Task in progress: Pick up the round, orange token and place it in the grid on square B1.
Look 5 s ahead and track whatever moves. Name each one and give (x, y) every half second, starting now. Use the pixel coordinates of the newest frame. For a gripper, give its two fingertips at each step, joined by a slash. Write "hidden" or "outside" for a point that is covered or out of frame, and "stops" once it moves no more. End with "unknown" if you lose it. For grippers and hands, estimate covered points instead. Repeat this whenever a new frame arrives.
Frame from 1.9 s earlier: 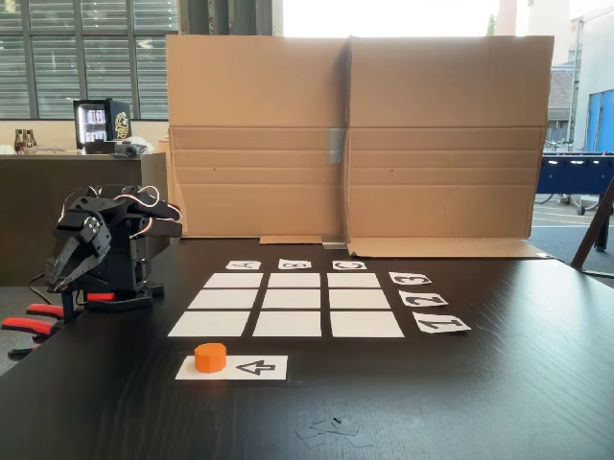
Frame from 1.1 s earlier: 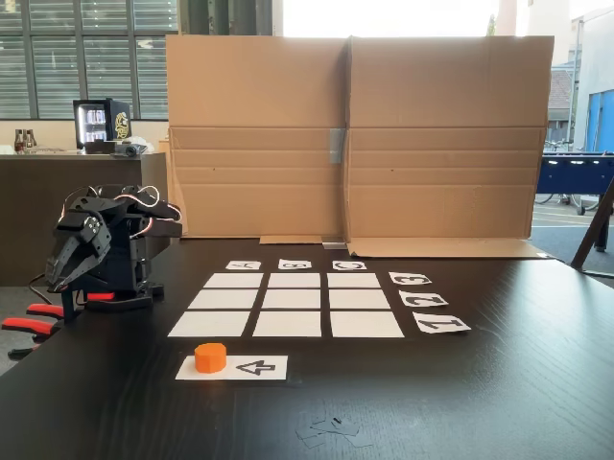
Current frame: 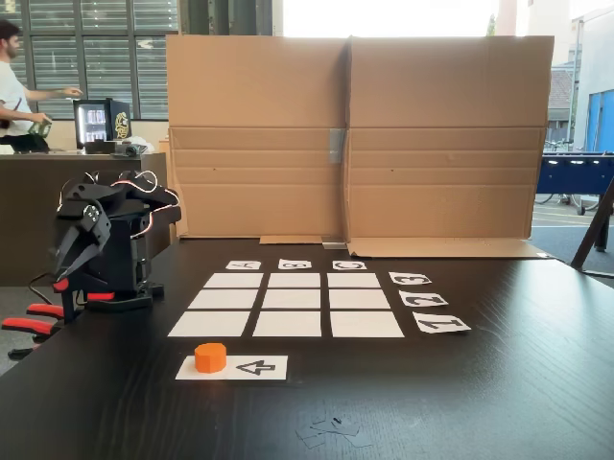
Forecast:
orange token: (210, 357) (210, 357) (210, 357) (210, 357) (210, 357) (210, 357) (210, 357) (210, 357) (210, 357) (206, 357) (200, 334)
black robot gripper: (54, 278)/(58, 281) (64, 259)/(71, 263) (74, 241)/(84, 246) (87, 236)/(100, 242) (111, 284)/(129, 291) (148, 311)/(171, 316) (182, 332)/(213, 335) (199, 349)/(231, 354) (204, 353)/(234, 358) (202, 353)/(219, 362) (195, 330)/(207, 339)

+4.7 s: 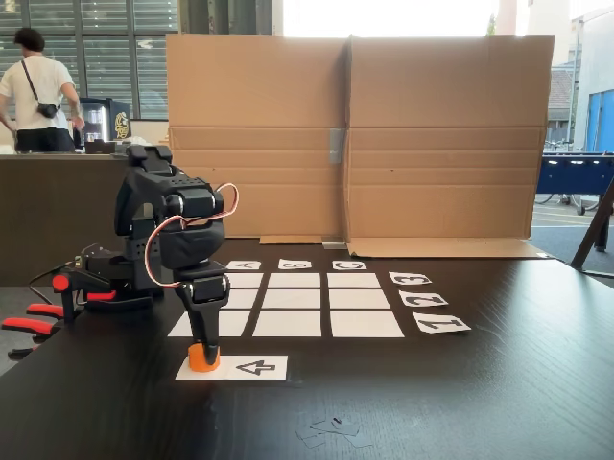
orange token: (203, 357) (204, 306) (233, 205) (263, 216) (276, 243) (279, 281) (278, 305) (277, 316) stops
black robot gripper: (201, 354)/(211, 364) (198, 303)/(212, 309) (219, 206)/(243, 199) (251, 220)/(274, 210) (265, 246)/(288, 240) (267, 279)/(291, 281) (268, 303)/(290, 308) (267, 311)/(292, 318) (267, 313)/(310, 308) (259, 309)/(315, 251) (227, 289)/(251, 204)

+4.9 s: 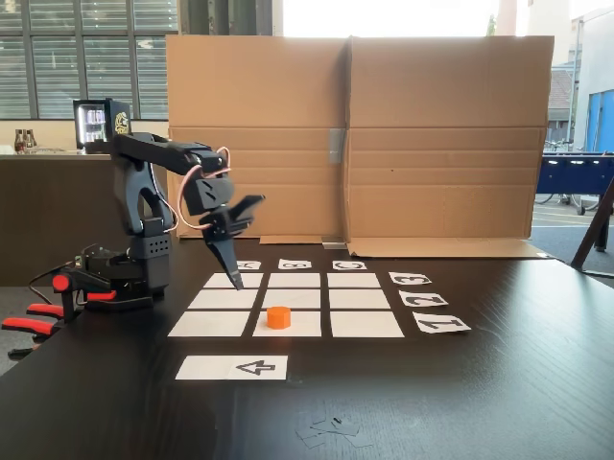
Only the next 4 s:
black robot gripper: (240, 289)/(265, 197) (177, 290)/(195, 229) (114, 290)/(125, 261) (51, 290)/(56, 292) stops

